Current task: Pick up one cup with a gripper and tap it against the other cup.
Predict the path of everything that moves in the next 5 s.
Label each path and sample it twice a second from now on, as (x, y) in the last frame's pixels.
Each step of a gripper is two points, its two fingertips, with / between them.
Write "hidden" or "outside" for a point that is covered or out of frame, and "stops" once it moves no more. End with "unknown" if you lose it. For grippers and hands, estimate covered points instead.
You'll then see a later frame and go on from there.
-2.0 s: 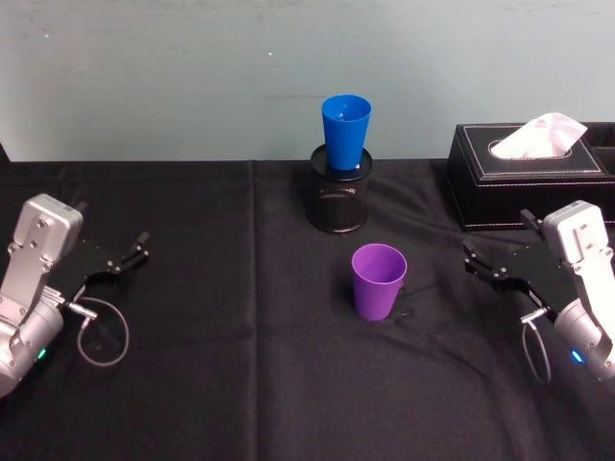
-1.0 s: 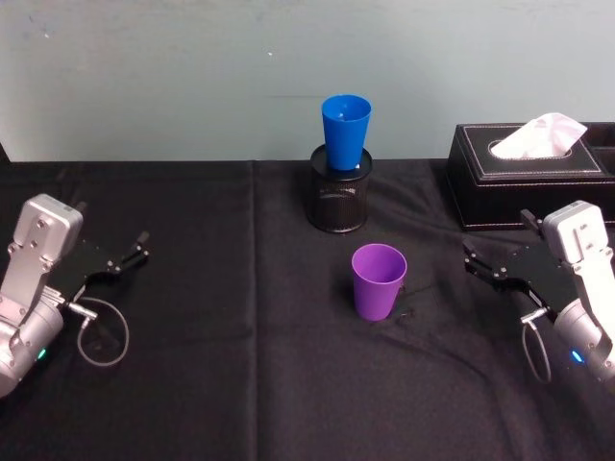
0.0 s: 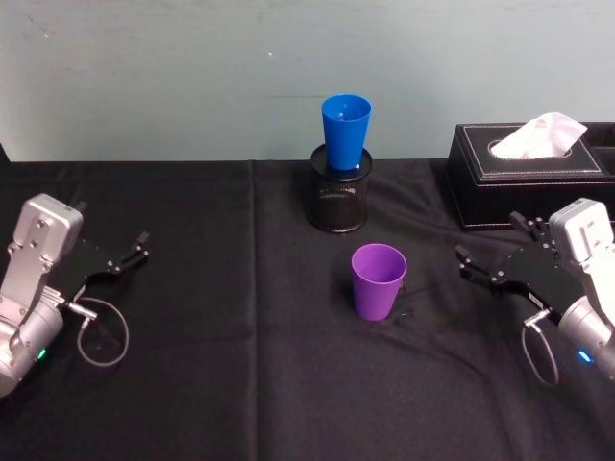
purple plastic cup: (378, 280) (378, 280) (378, 280) (378, 280) (378, 280) (376, 281) (374, 281) (372, 273) (369, 232) stops
robot's right gripper: (462, 249)/(514, 218) (445, 281)/(484, 238) (419, 308)/(451, 262) (392, 311)/(422, 265) (373, 299)/(404, 255) (365, 293)/(397, 254) (358, 296)/(384, 264) (359, 286)/(383, 258) (354, 244)/(379, 215) stops

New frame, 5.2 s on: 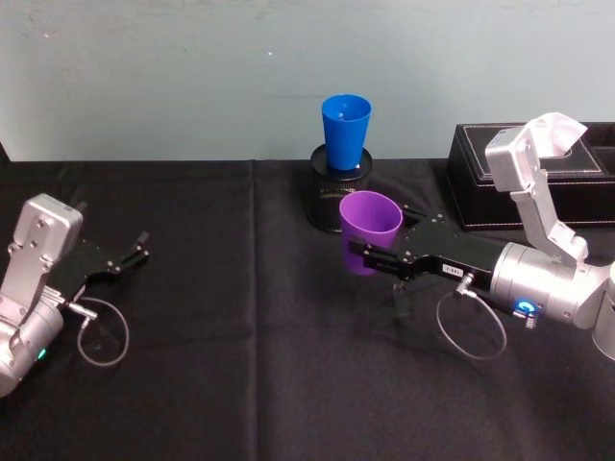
purple plastic cup: (368, 230) (368, 230) (368, 230) (368, 230) (368, 230) (368, 230) (368, 230) (366, 228) (363, 224) (360, 212) (357, 185)
robot's right gripper: (353, 242)/(378, 214) (353, 242)/(378, 214) (353, 242)/(378, 214) (353, 242)/(378, 214) (353, 242)/(378, 214) (353, 242)/(378, 214) (353, 242)/(378, 214) (353, 242)/(378, 214) (352, 242)/(377, 214) (345, 222)/(370, 195) (342, 192)/(368, 169)

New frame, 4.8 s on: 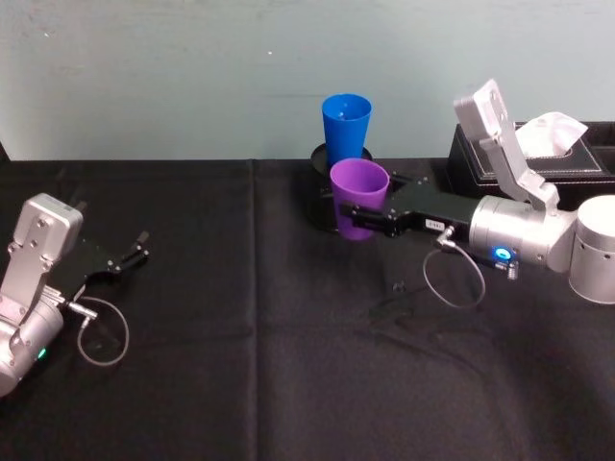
purple plastic cup: (358, 197) (355, 171) (349, 155) (347, 145) stops
robot's right gripper: (343, 204)/(368, 180) (341, 174)/(366, 152) (332, 163)/(360, 142) (330, 149)/(361, 129) stops

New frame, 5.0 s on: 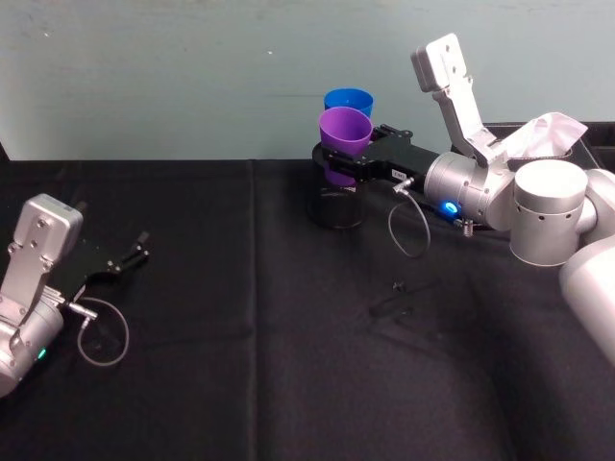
purple plastic cup: (344, 144) (344, 144) (344, 144) (344, 144) (344, 144) (344, 144) (344, 144) (344, 144) (344, 144) (344, 144) (346, 156)

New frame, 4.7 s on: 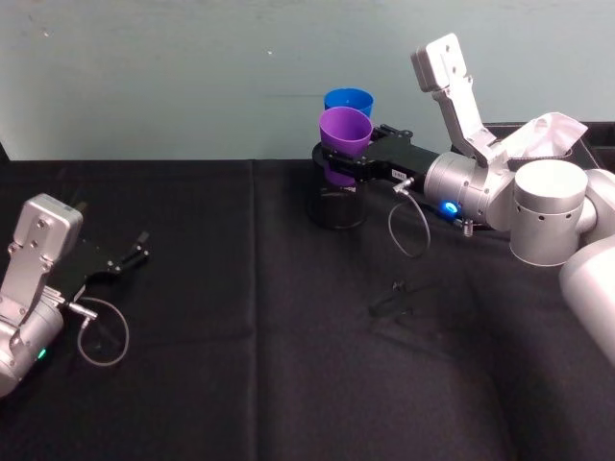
purple plastic cup: (344, 144) (348, 165) (352, 185) (357, 209) (361, 238) (365, 249) (370, 260) (369, 269) (369, 271) stops
robot's right gripper: (327, 150)/(359, 131) (328, 153)/(359, 132) (334, 186)/(363, 162) (341, 221)/(370, 195) (345, 248)/(375, 222) (351, 257)/(382, 234) (352, 268)/(384, 246) (352, 277)/(383, 255) (347, 281)/(381, 257) (347, 281)/(390, 250) (359, 244)/(407, 212)

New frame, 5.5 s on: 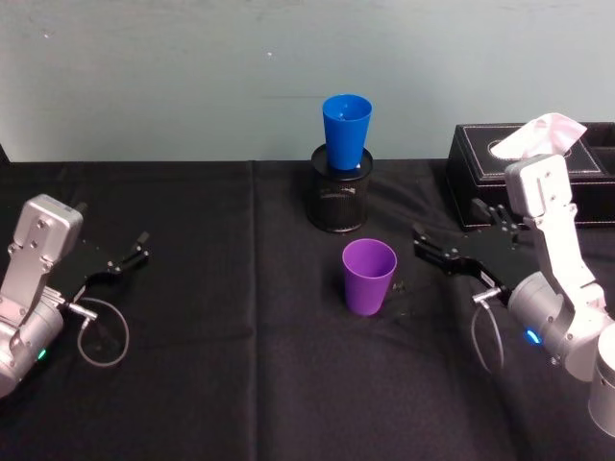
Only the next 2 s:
robot's right gripper: (416, 230)/(473, 204) (440, 241)/(498, 219) (433, 241)/(489, 218) stops

